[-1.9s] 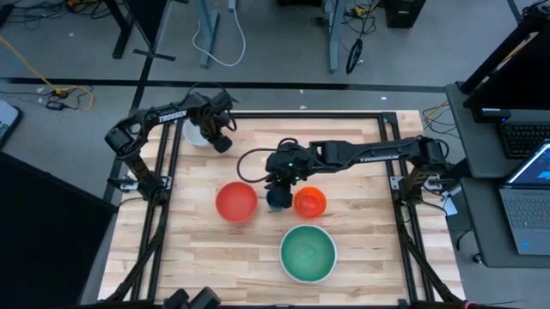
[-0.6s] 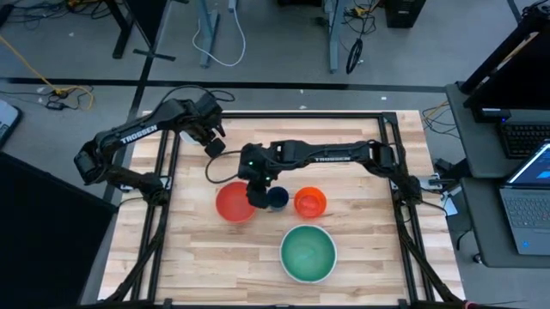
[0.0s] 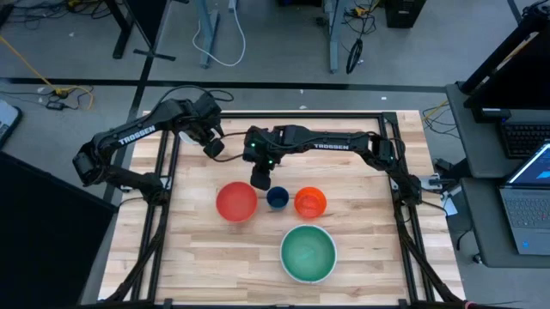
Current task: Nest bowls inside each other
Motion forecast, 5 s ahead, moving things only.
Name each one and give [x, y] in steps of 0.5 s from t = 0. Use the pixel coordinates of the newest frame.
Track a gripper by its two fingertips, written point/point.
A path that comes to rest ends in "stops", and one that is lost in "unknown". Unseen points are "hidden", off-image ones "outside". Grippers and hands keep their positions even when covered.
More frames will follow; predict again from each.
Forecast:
red bowl: [236, 202] [236, 202] [236, 202] [237, 203] [240, 205] [244, 207] [251, 207] [260, 207] [270, 210] [287, 232] [297, 242]
white bowl: [197, 129] [197, 129] [197, 129] [197, 129] [197, 128] [198, 127] hidden hidden hidden [194, 110] [194, 110]
robot's left gripper: [210, 139]/[210, 139] [210, 139]/[210, 139] [210, 138]/[210, 138] [210, 138]/[210, 138] [211, 137]/[211, 137] [211, 137]/[211, 137] [211, 137]/[211, 137] [208, 136]/[208, 136] [205, 136]/[205, 136] [206, 128]/[206, 128] [204, 129]/[204, 129]
robot's right gripper: [252, 178]/[253, 173] [252, 187]/[253, 183] [249, 188]/[250, 183] [248, 190]/[249, 186] [248, 192]/[249, 189] [247, 190]/[247, 190] [245, 188]/[245, 188] [259, 183]/[259, 183] [270, 191]/[270, 191] [290, 211]/[290, 211] [300, 220]/[300, 220]

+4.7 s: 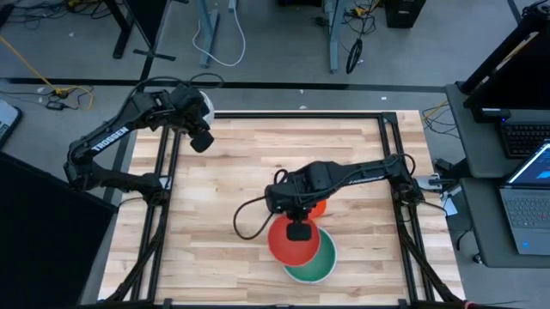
red bowl: [294, 240] [299, 244] [303, 247] stops
white bowl: [194, 110] [194, 111] [194, 112] [195, 112] [199, 112] [207, 113] [232, 116] [253, 128] [267, 164] [279, 198] [293, 216]
robot's left gripper: [205, 128]/[205, 128] [204, 130]/[204, 130] [204, 130]/[204, 130] [204, 130]/[204, 130] [206, 131]/[206, 131] [216, 131]/[216, 131] [239, 136]/[239, 136] [248, 148]/[248, 148] [259, 185]/[259, 185] [267, 221]/[267, 221] [285, 237]/[285, 237]
robot's right gripper: [292, 213]/[292, 213] [299, 223]/[299, 223] [303, 226]/[303, 226] [307, 231]/[308, 227] [312, 229]/[312, 222] [333, 200]/[333, 191] [356, 185]/[356, 177] [362, 187]/[363, 181] [364, 186]/[365, 179] [370, 179]/[370, 173] [364, 183]/[364, 178]

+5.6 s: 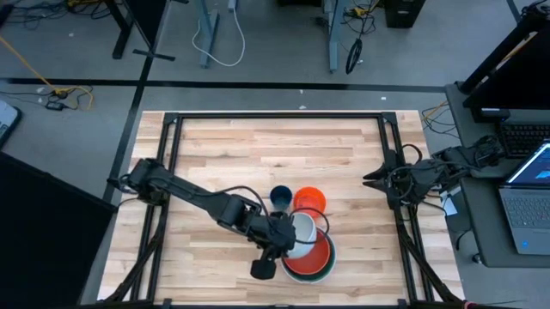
white bowl: [297, 235] [300, 237] [304, 239] [308, 241] [308, 243] [307, 247] stops
robot's left gripper: [288, 257]/[288, 257] [294, 263]/[294, 263] [294, 264]/[294, 264] [299, 263]/[299, 263] [300, 261]/[300, 261] [302, 266]/[301, 269] [303, 267]/[302, 270] [301, 266]/[301, 266] [298, 265]/[298, 265] [292, 242]/[292, 242] [265, 195]/[265, 195]
robot's right gripper: [363, 183]/[363, 179] [363, 183]/[363, 179] [363, 183]/[363, 179] [363, 183]/[363, 179] [363, 183]/[363, 179] [362, 183]/[363, 179] [363, 183]/[363, 179] [363, 183]/[363, 179] [363, 184]/[363, 180] [361, 188]/[361, 184] [342, 199]/[342, 196]

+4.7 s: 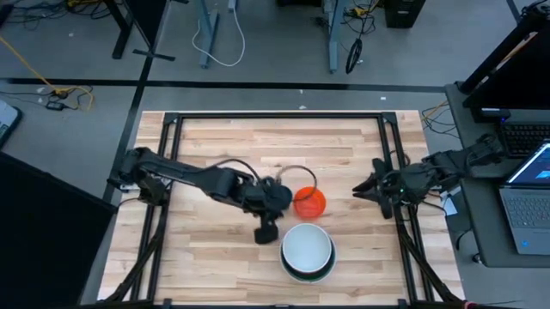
small orange bowl: [309, 203] [309, 203] [309, 203] [310, 202] [311, 201] [312, 200] [311, 210] [310, 227] [308, 242] [307, 245] [306, 247]
robot's left gripper: [283, 217]/[283, 217] [263, 191]/[263, 191] [259, 192]/[259, 192] [252, 192]/[252, 192] [252, 192]/[252, 192] [252, 192]/[252, 192] [252, 188]/[252, 188] [258, 178]/[258, 178] stops
robot's right gripper: [353, 195]/[353, 191] [336, 199]/[338, 194] [324, 198]/[328, 192] [317, 202]/[321, 196] [317, 200]/[318, 198] [315, 198]/[315, 198] [316, 193]/[316, 193] [314, 222]/[314, 222] [312, 230]/[312, 230] [311, 238]/[311, 237] [311, 240]/[312, 235]

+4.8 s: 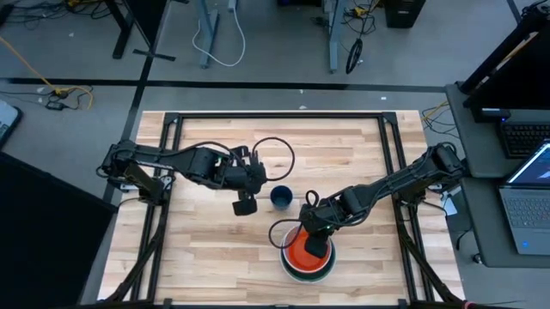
dark blue cup: [281, 197] [281, 197] [281, 197] [281, 197] [281, 197] [281, 197] [279, 197] [264, 201] [264, 214] [264, 227] [264, 240]
robot's left gripper: [258, 180]/[258, 180] [262, 176]/[262, 176] [271, 177]/[271, 177] [275, 175]/[275, 181] [278, 177]/[279, 186] [281, 184]/[281, 193] [280, 187]/[280, 191] [265, 193]/[265, 193] [263, 202]/[263, 202] [260, 222]/[260, 222] [265, 228]/[265, 228]
robot's right gripper: [310, 240]/[311, 236] [311, 240]/[314, 233] [322, 219]/[325, 210] [324, 210]/[328, 201] [323, 201]/[326, 192] [322, 198]/[325, 188] [322, 198]/[326, 188] [322, 195]/[325, 186] [322, 191]/[325, 181] stops

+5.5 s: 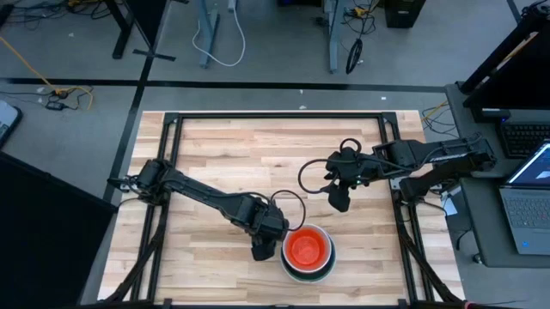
robot's left gripper: [264, 233]/[264, 233] [266, 236]/[266, 236] [264, 236]/[264, 237] [266, 236]/[266, 240] [268, 235]/[269, 239] [260, 223]/[261, 227] [247, 183]/[247, 183] [226, 154]/[226, 154] [216, 148]/[216, 148] [208, 157]/[208, 157] [212, 162]/[212, 162]
robot's right gripper: [321, 189]/[324, 179] [320, 189]/[324, 179] [320, 189]/[323, 179] [320, 189]/[323, 179] [320, 187]/[323, 176] [321, 192]/[323, 181] [324, 194]/[324, 190] [337, 174]/[337, 174] [348, 149]/[348, 149] [343, 163]/[343, 163] [343, 169]/[343, 169]

